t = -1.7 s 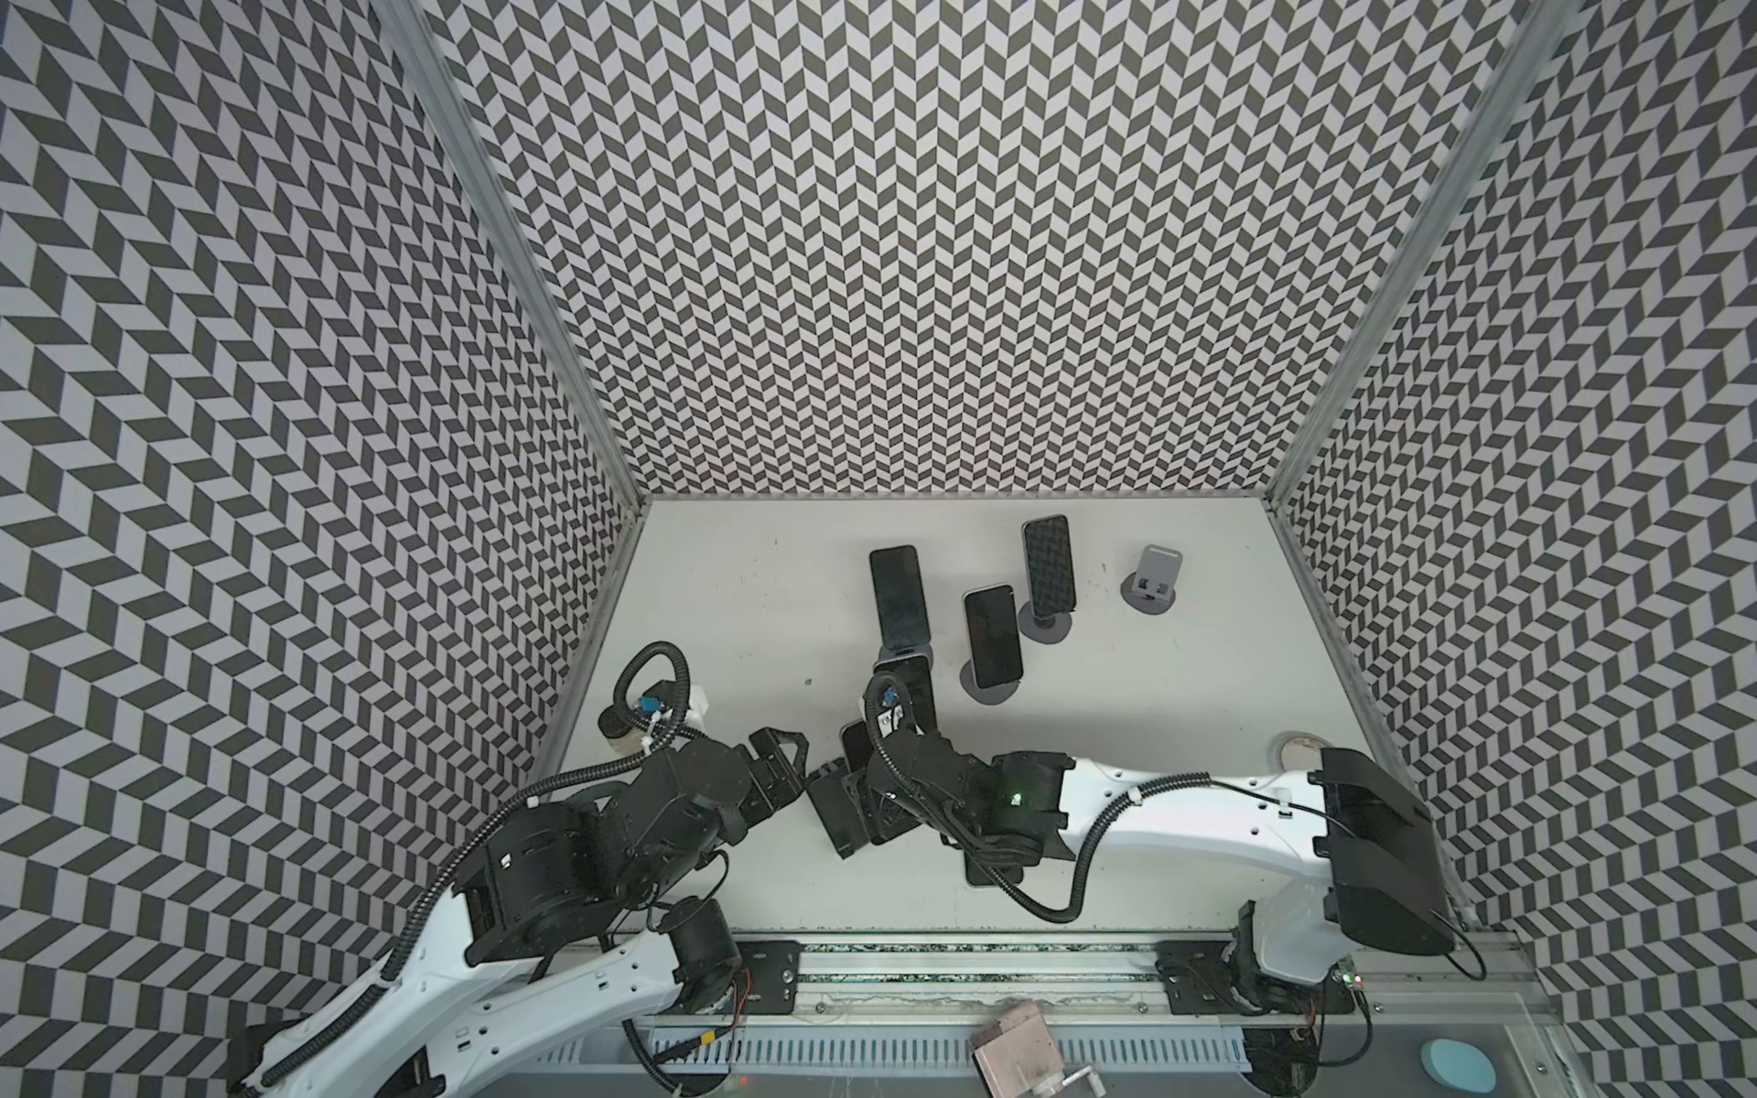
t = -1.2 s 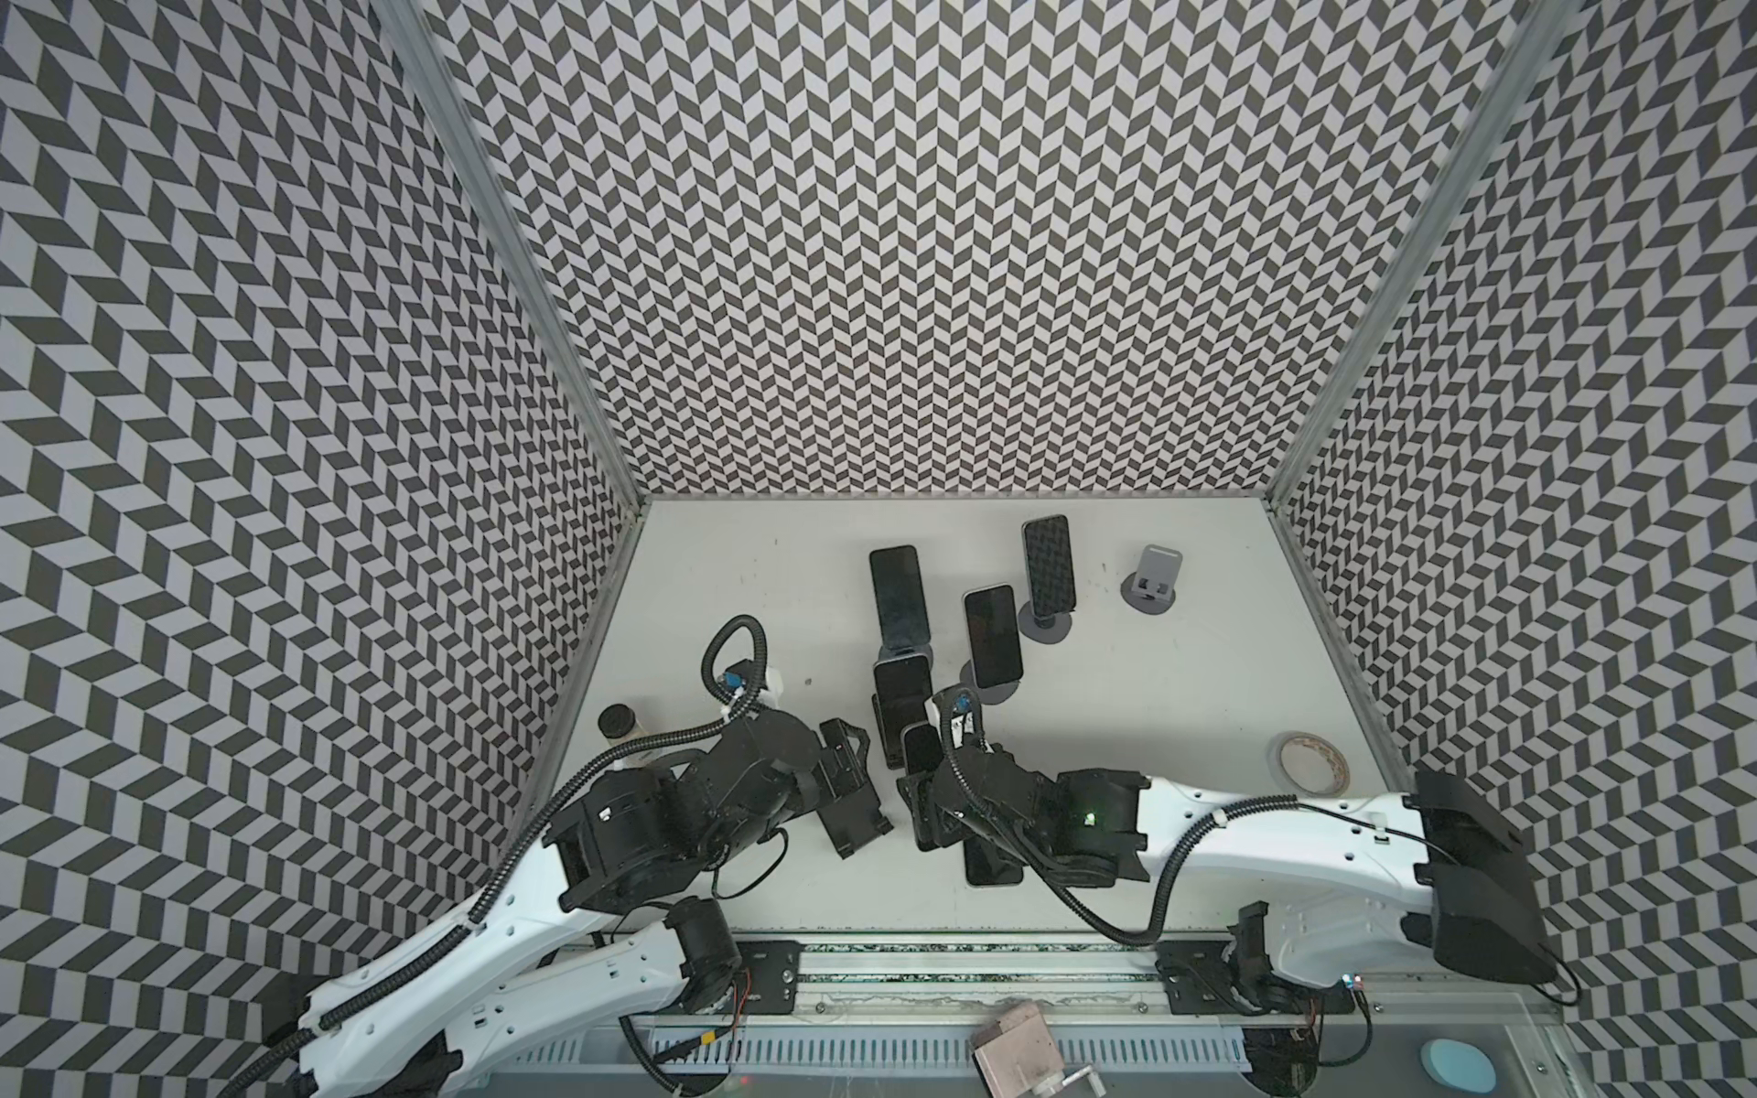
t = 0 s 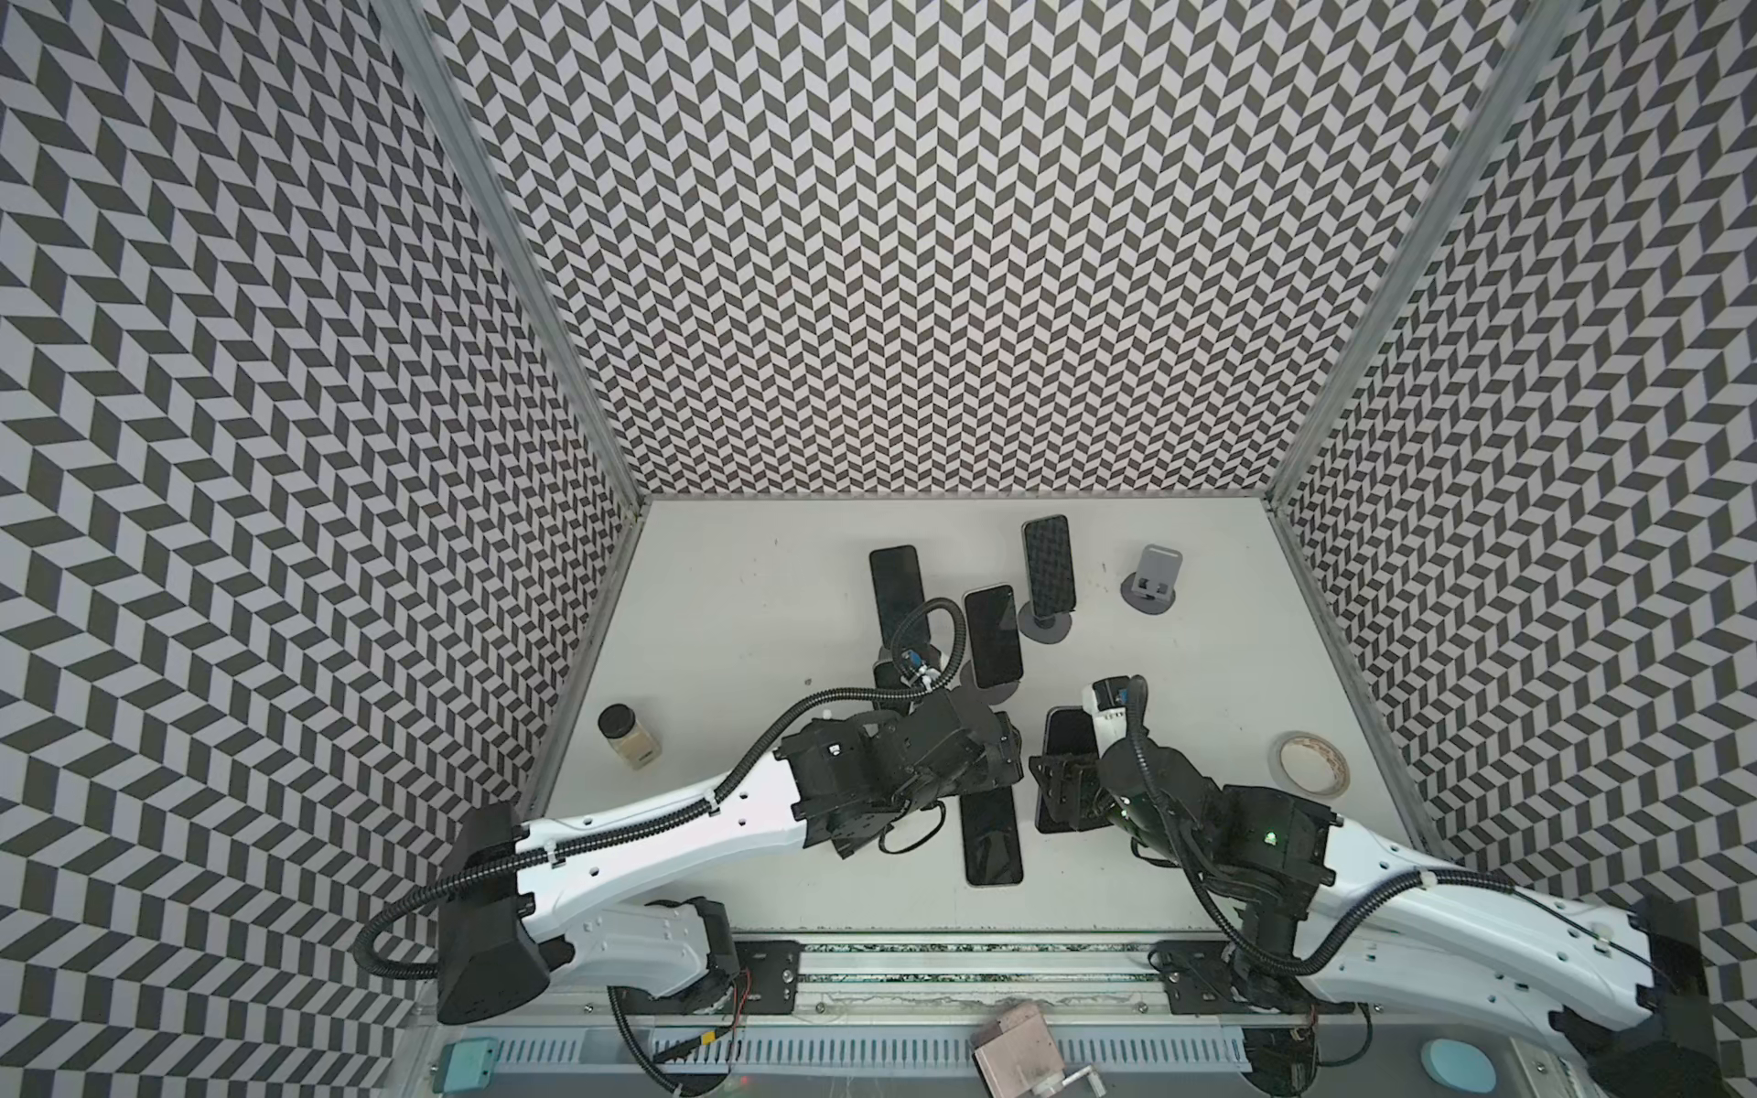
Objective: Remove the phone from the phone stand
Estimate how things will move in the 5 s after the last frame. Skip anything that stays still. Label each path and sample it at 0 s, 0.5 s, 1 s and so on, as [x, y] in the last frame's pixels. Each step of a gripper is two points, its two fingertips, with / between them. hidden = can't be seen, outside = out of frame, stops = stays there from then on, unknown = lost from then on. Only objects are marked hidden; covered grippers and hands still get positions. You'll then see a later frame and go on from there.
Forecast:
black smartphone: [1065, 769] [1064, 791] [1062, 811] [1059, 820] [1055, 816] [1056, 818] stops
left gripper: [1019, 736]/[991, 716] [1019, 736]/[991, 718] [1018, 736]/[990, 720] [1013, 736]/[985, 722] [1010, 738]/[983, 722] [1007, 739]/[980, 723] [995, 741]/[967, 726] [985, 742]/[957, 728] [976, 744]/[949, 730] [970, 746]/[942, 732] [960, 748]/[929, 737]
right gripper: [1032, 771]/[1095, 771] [1031, 789]/[1094, 788] [1029, 806]/[1092, 803] stops

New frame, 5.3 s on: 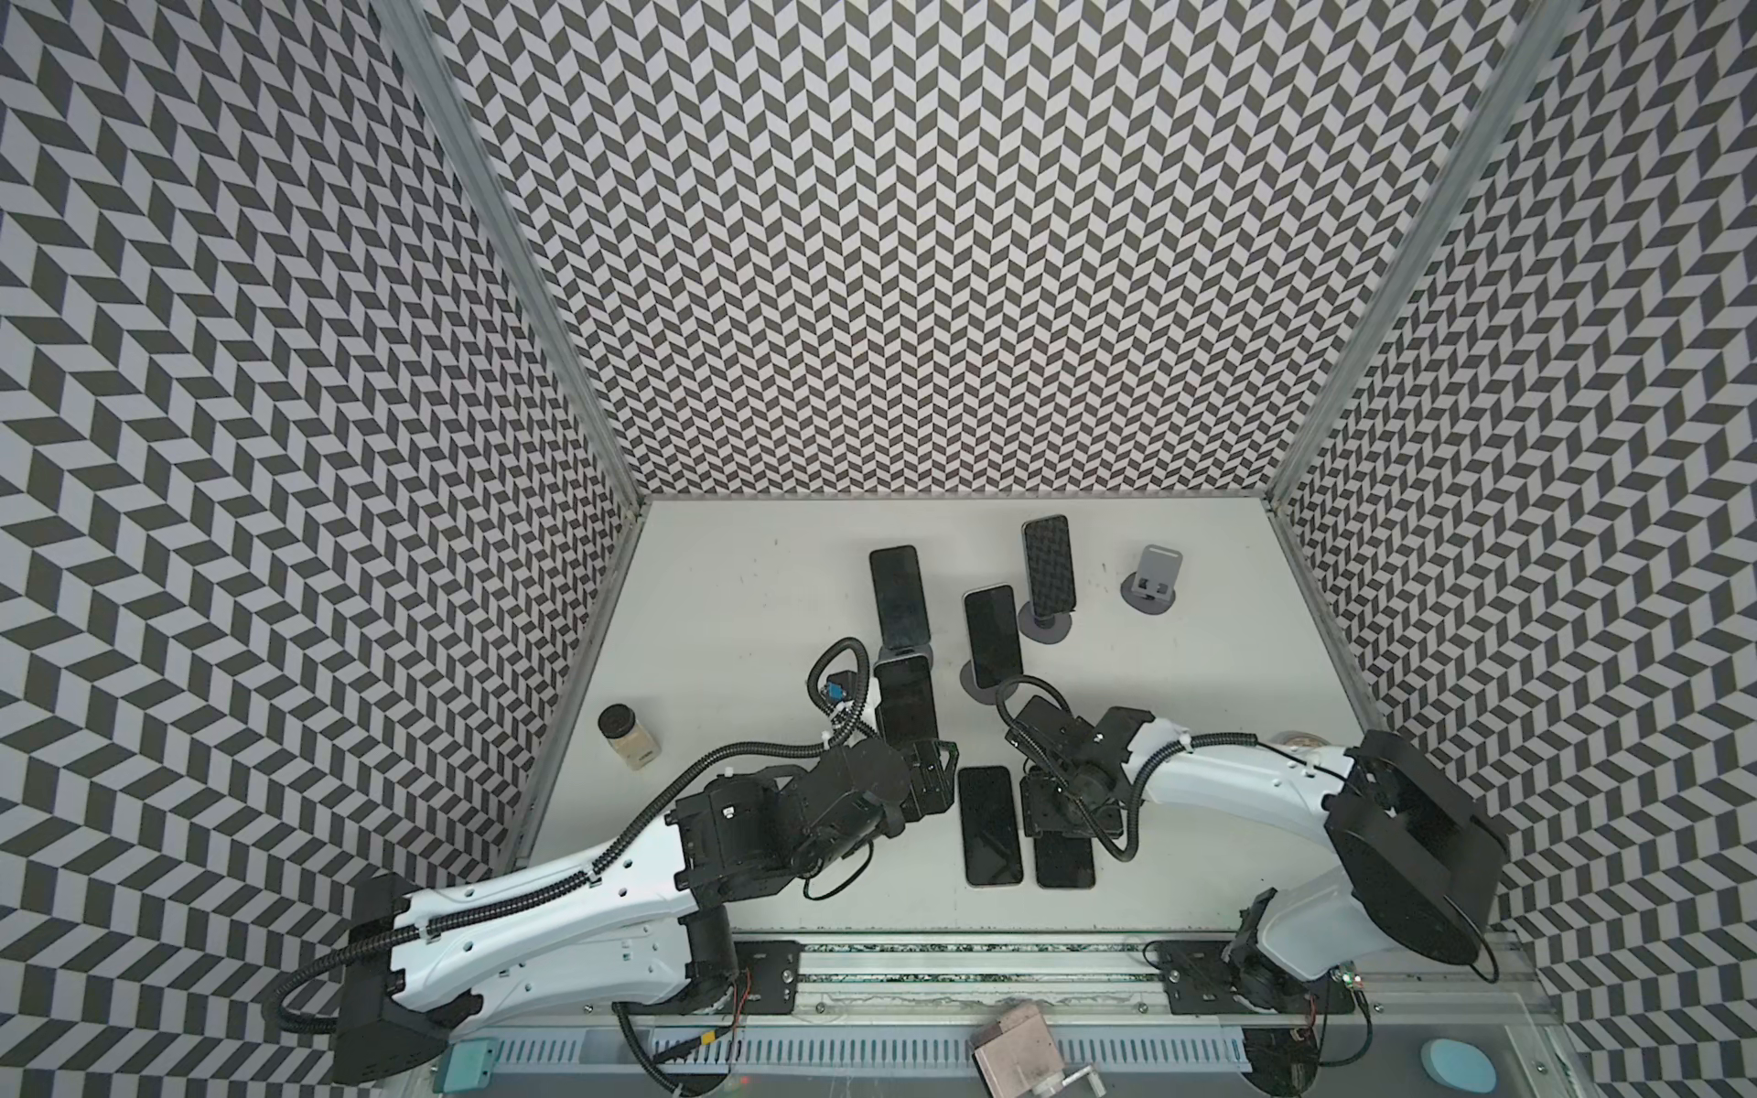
left gripper: [955, 747]/[922, 738] [950, 747]/[914, 738] [944, 749]/[909, 741] [933, 755]/[900, 744] [931, 758]/[898, 747] [931, 758]/[898, 747] [931, 758]/[898, 747] [931, 752]/[898, 741] [922, 744]/[889, 733] [917, 763]/[878, 752] [909, 773]/[870, 760]
right gripper: [1024, 818]/[1090, 813] [1024, 818]/[1090, 813] [1021, 818]/[1090, 813] [1024, 821]/[1090, 815] [1024, 821]/[1090, 815] [1024, 818]/[1090, 813] [1017, 813]/[1083, 808] [1013, 810]/[1084, 804] [1010, 796]/[1084, 791] [1010, 780]/[1082, 777] [996, 755]/[1059, 769]

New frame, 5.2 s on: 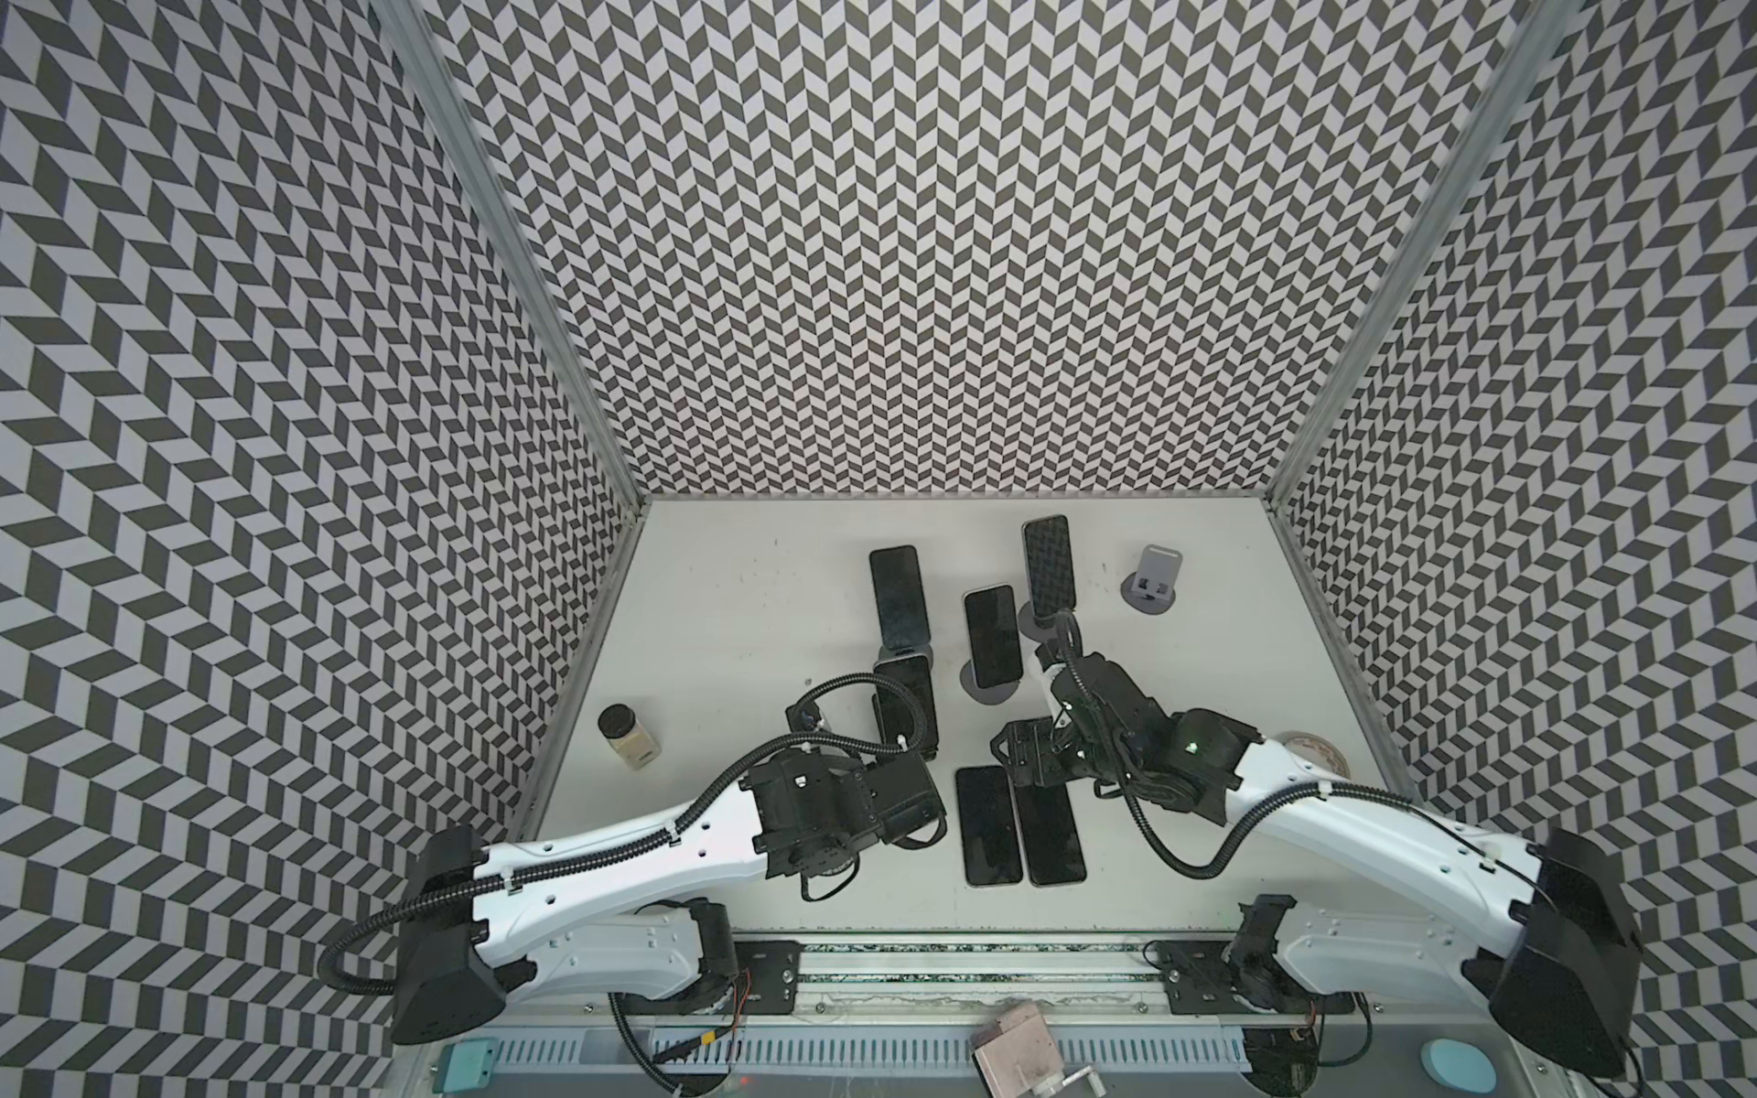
black folding phone stand: hidden hidden hidden [851, 810] [854, 810] [853, 809] [849, 807] [825, 797] [793, 746] [771, 668] [748, 641]
left gripper: [906, 777]/[868, 763] [898, 785]/[860, 769] [888, 791]/[852, 775] [878, 796]/[846, 780] [872, 796]/[846, 783] [867, 796]/[848, 785] [860, 793]/[843, 782] [836, 783]/[820, 772] [805, 733]/[788, 722] [785, 658]/[768, 647] [765, 630]/[747, 616]
right gripper: [991, 747]/[1051, 766] [995, 743]/[1046, 772] [999, 743]/[1044, 776] [1002, 746]/[1046, 780] [999, 744]/[1043, 780] [999, 744]/[1043, 780] [999, 746]/[1041, 782] [997, 752]/[1038, 787] [993, 748]/[1033, 784] [983, 732]/[1018, 771] [963, 708]/[999, 752]

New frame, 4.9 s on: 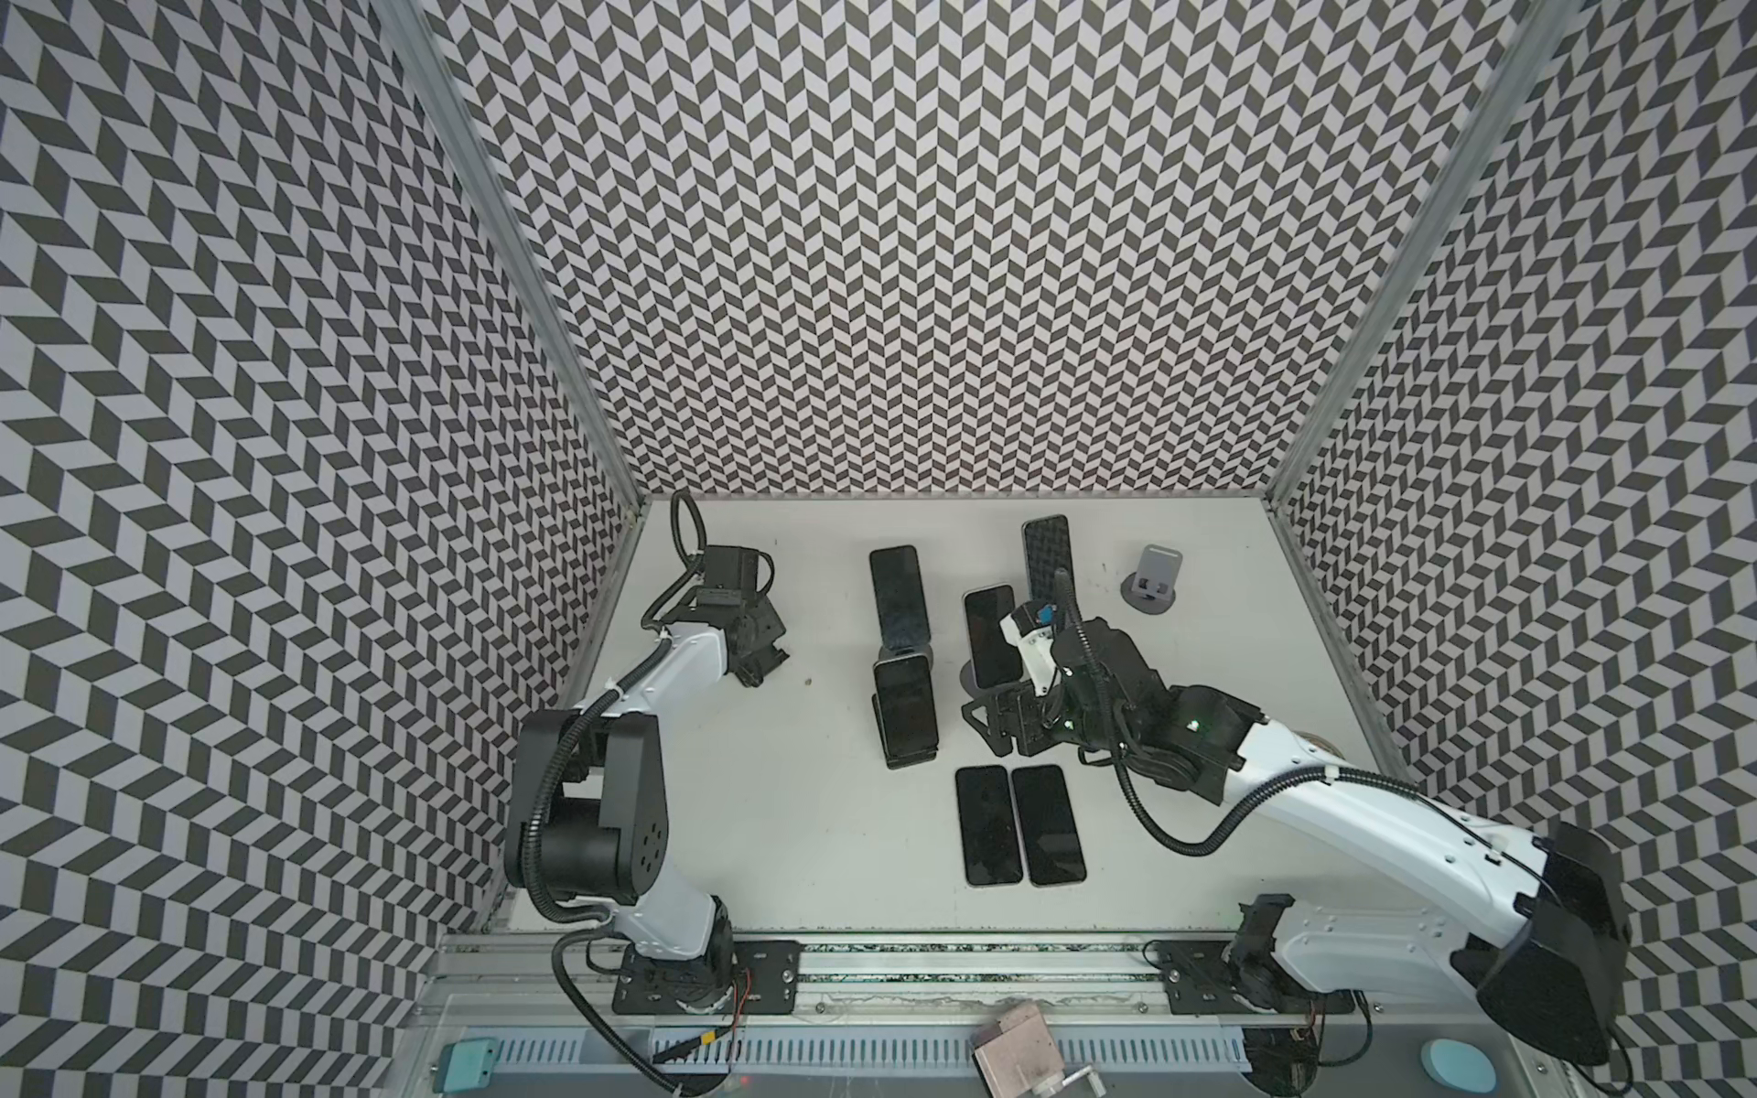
left gripper: [763, 631]/[747, 620] [777, 618]/[750, 585] [769, 596]/[740, 561] [769, 598]/[736, 560] [798, 618]/[772, 572] [811, 659]/[795, 605] [807, 700]/[802, 640] [803, 714]/[803, 653] [799, 727]/[804, 667] [786, 753]/[794, 693] [773, 779]/[784, 718]
right gripper: [964, 708]/[999, 752] [961, 708]/[999, 752] [963, 706]/[1001, 750] [966, 708]/[1005, 752] [964, 711]/[1002, 755] [938, 701]/[968, 744] [909, 684]/[931, 730] [892, 678]/[921, 726] [876, 673]/[912, 722] [870, 674]/[914, 714] [865, 676]/[917, 705]

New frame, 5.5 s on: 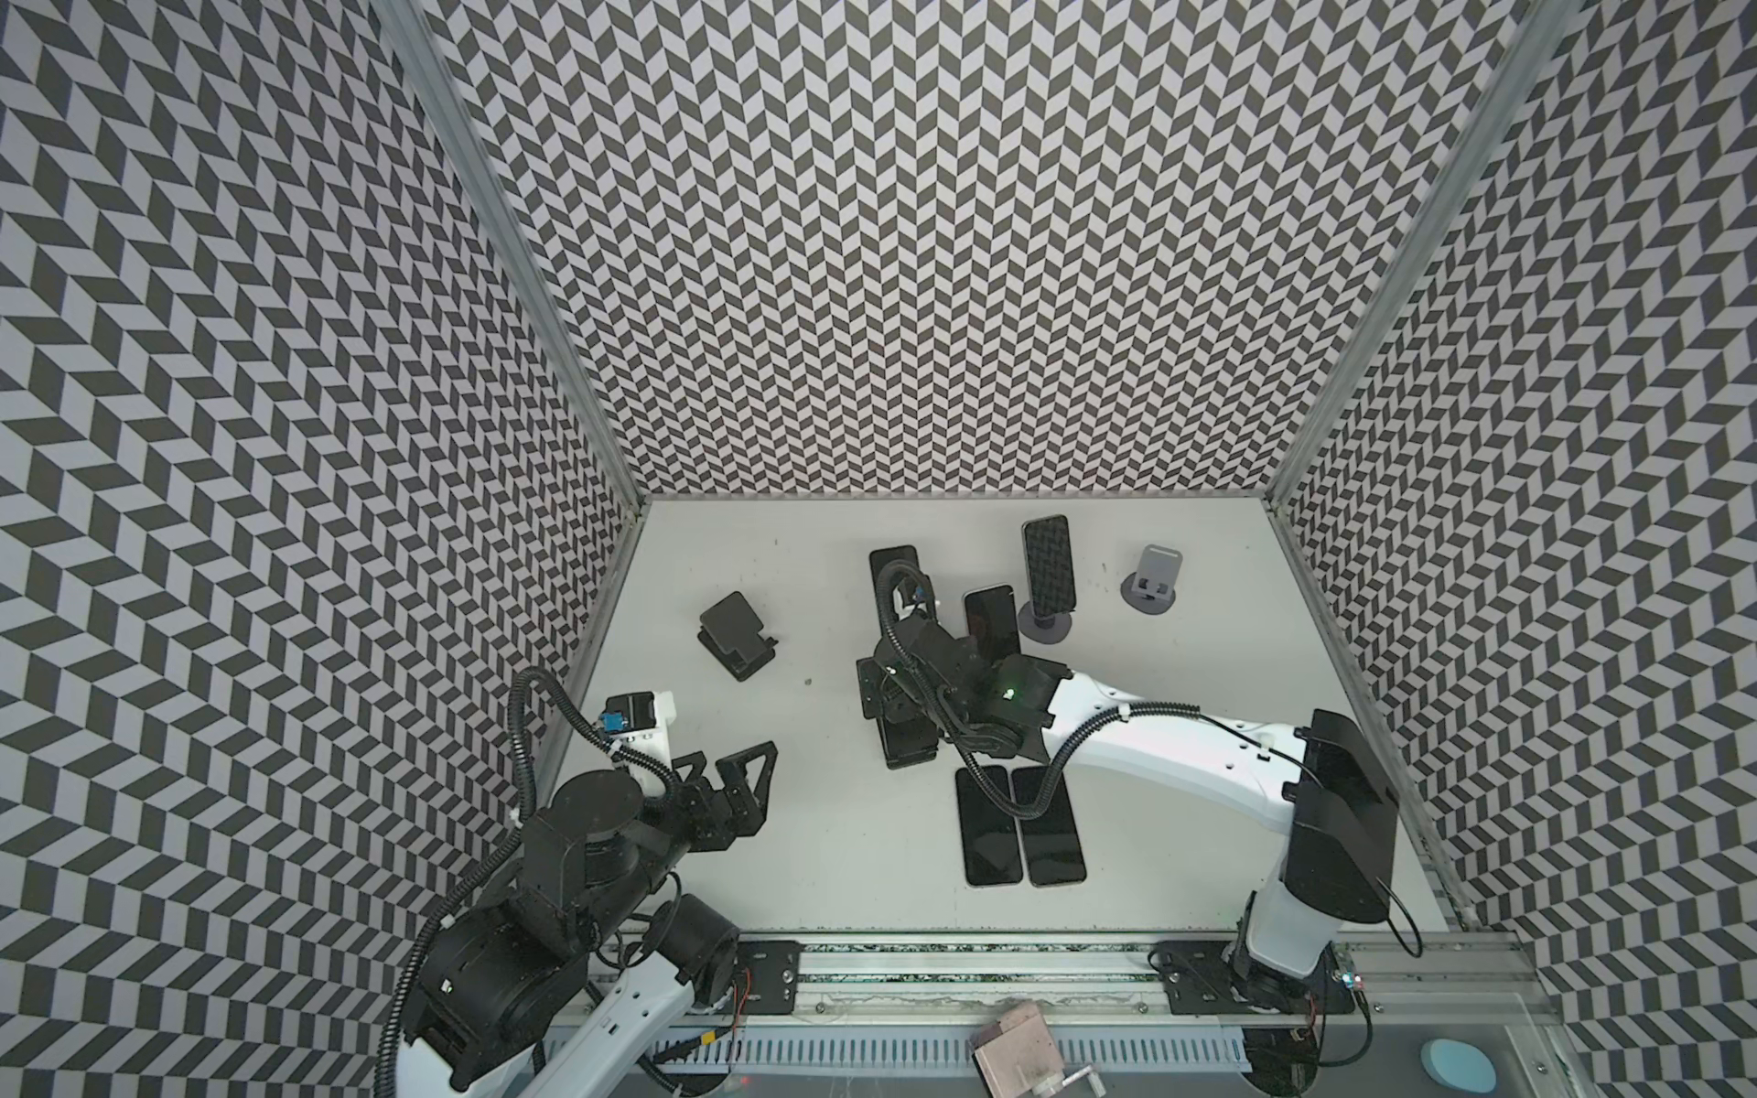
left gripper: [760, 804]/[774, 744] [771, 810]/[791, 749] [796, 804]/[815, 749] [810, 802]/[832, 747] stops

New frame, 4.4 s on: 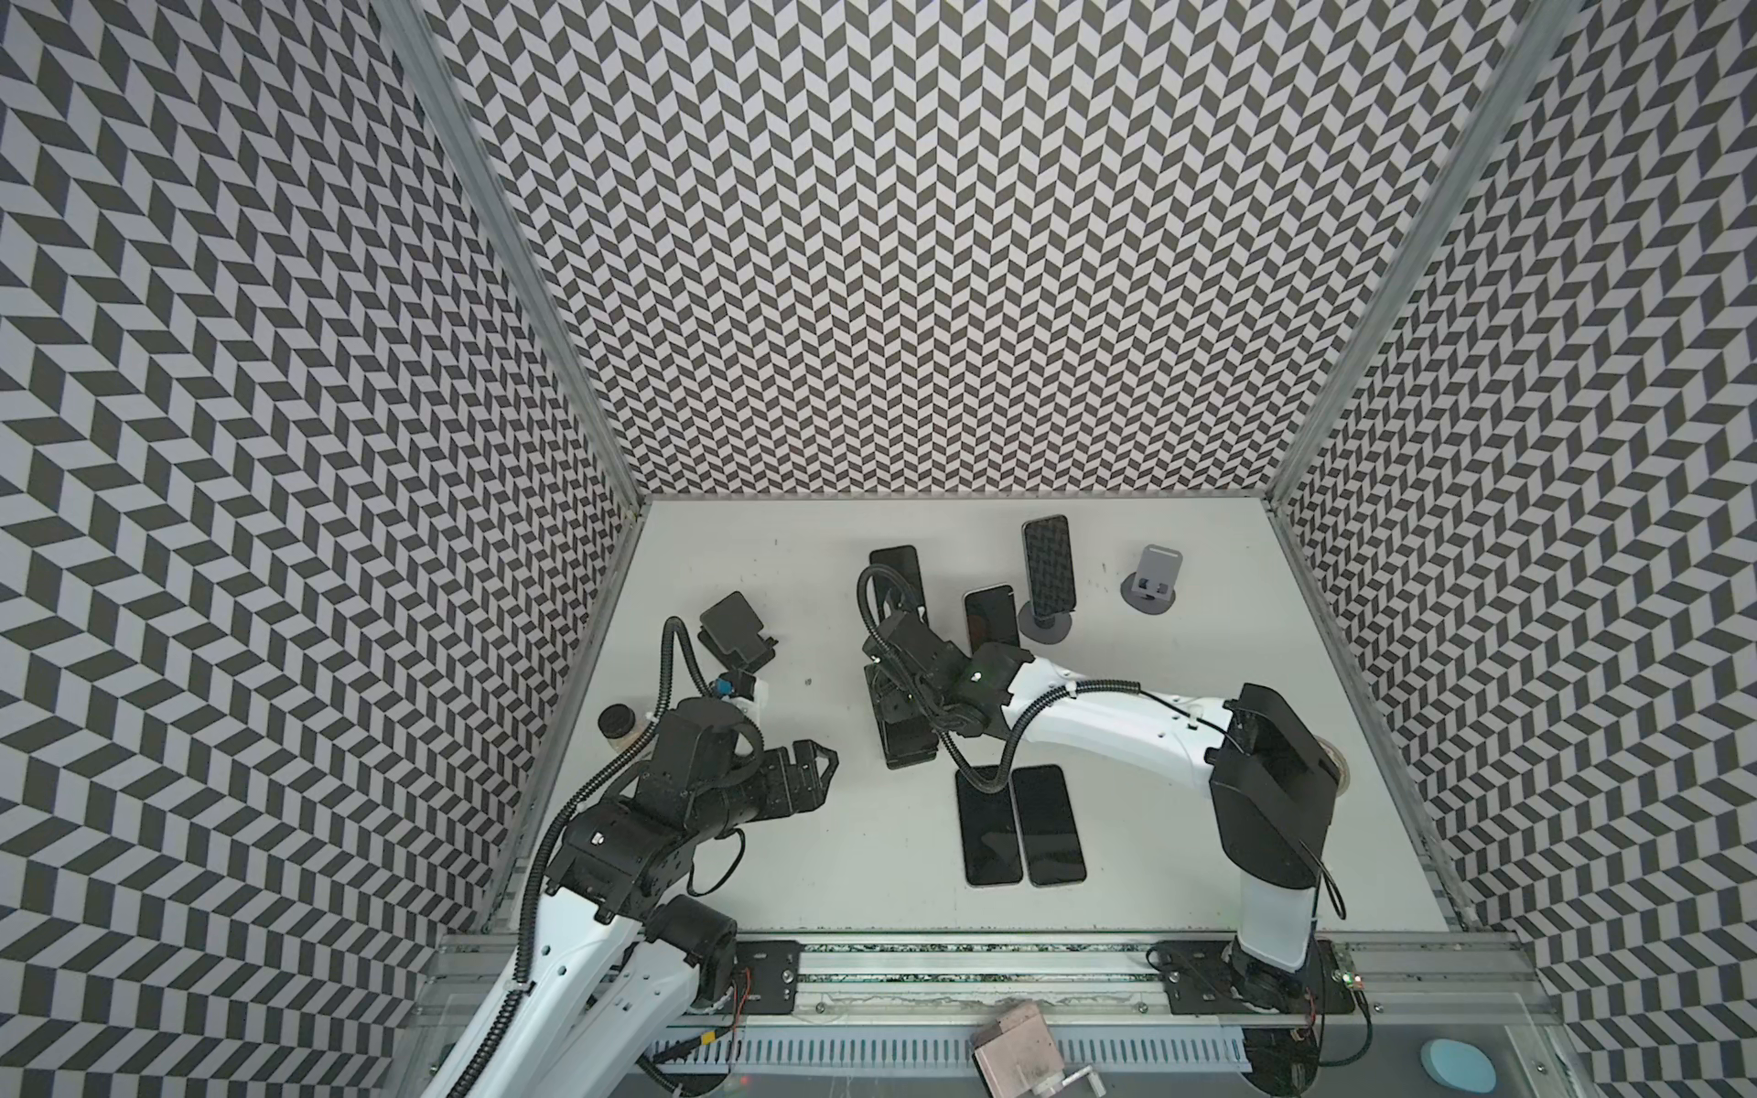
black smartphone: [906, 705] [912, 702] [921, 694] [949, 691] [1002, 704] [1084, 738] [1141, 760] [1150, 765] [1141, 780] [1138, 793] [1137, 804]
left gripper: [818, 796]/[835, 749] [818, 796]/[834, 749] [815, 791]/[831, 744] [806, 757]/[823, 704] [832, 729]/[850, 675] [925, 736]/[950, 683] [969, 765]/[1017, 717] [1003, 762]/[1064, 735] [1017, 758]/[1080, 741] [1033, 749]/[1092, 741] [1038, 747]/[1093, 743]
right gripper: [873, 694]/[936, 689] [879, 691]/[942, 686] [889, 683]/[952, 678] [916, 676]/[979, 674] [966, 683]/[1033, 685] [1049, 712]/[1117, 713] [1105, 729]/[1174, 730] [1115, 731]/[1183, 734] [1108, 744]/[1174, 746] [1105, 752]/[1170, 755] [1104, 763]/[1169, 766]

